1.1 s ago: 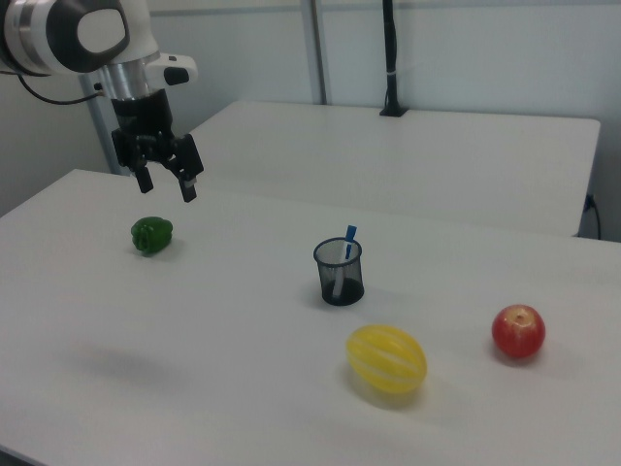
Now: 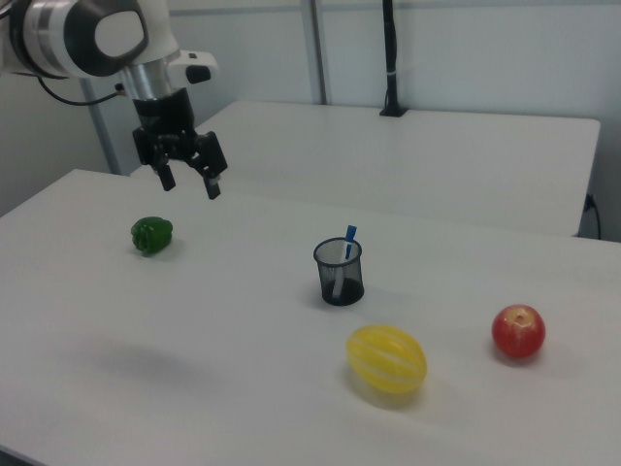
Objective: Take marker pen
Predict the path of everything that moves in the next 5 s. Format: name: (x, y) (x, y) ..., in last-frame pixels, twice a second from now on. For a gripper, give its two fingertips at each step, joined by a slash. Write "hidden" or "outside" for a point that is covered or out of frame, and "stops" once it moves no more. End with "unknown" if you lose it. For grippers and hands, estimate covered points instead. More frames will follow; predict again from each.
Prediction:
blue and white marker pen: (343, 262) (343, 262) (343, 262) (343, 262) (343, 262) (345, 262) (348, 259) (346, 239) (317, 220) (289, 201) (245, 219)
gripper: (207, 196)/(166, 189) (280, 192)/(240, 185) (334, 206)/(296, 199) (360, 227)/(323, 220) (363, 233)/(336, 229) (354, 233)/(347, 232) (354, 233)/(347, 232) (354, 203)/(347, 202) (347, 155)/(340, 154) (306, 159)/(299, 158) (234, 190)/(227, 189)

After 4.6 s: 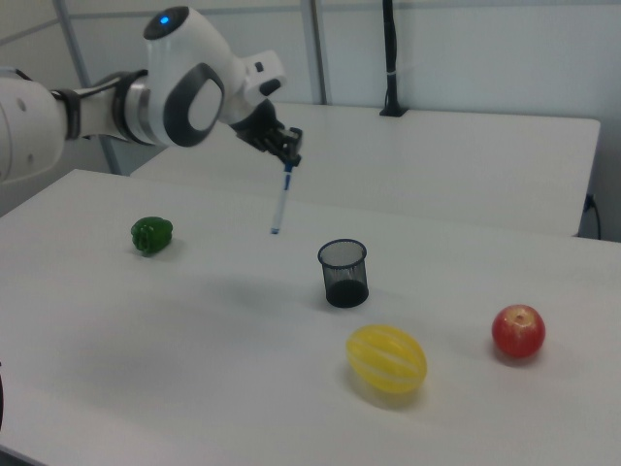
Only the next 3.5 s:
blue and white marker pen: (282, 197) (234, 225) (186, 253) (185, 279) (194, 306) (195, 314) (192, 312) (189, 311)
gripper: (291, 163)/(283, 162) (222, 200)/(214, 198) (197, 221)/(190, 219) (203, 264)/(196, 262) (206, 267)/(196, 265) (218, 265)/(182, 256) (218, 242)/(181, 235) (190, 200)/(150, 194)

